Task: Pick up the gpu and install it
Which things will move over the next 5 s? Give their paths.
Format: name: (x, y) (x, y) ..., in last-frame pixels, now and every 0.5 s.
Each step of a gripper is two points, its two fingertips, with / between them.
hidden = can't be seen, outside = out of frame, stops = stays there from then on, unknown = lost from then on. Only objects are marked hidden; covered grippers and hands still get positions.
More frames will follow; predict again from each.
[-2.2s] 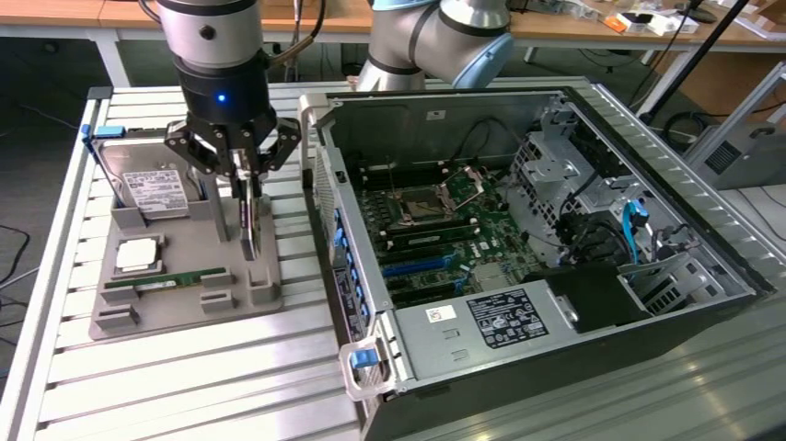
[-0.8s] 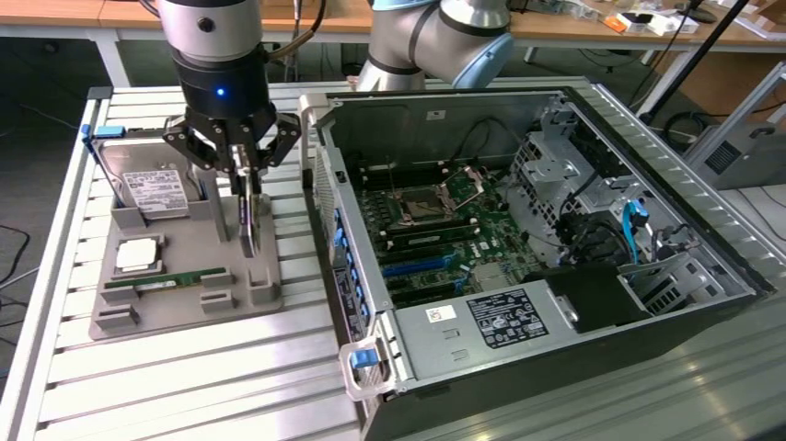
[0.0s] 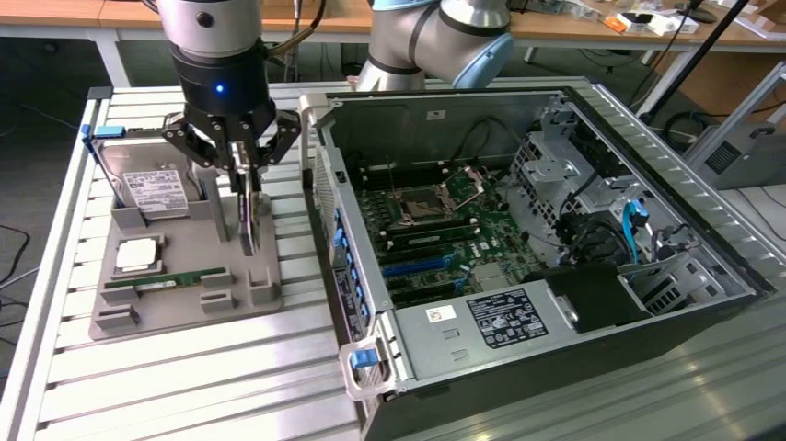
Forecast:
graphics card with metal bracket: (247, 197) (246, 195) (246, 192) (245, 189) (244, 187) (244, 180) (243, 173) (242, 172) stops
gripper: (254, 182)/(239, 183) (254, 180)/(238, 181) (254, 178)/(238, 179) (254, 177)/(238, 178) (253, 172)/(237, 173) (252, 166)/(235, 167) (251, 160)/(234, 160) (251, 158)/(234, 159) (251, 155)/(234, 156) stops

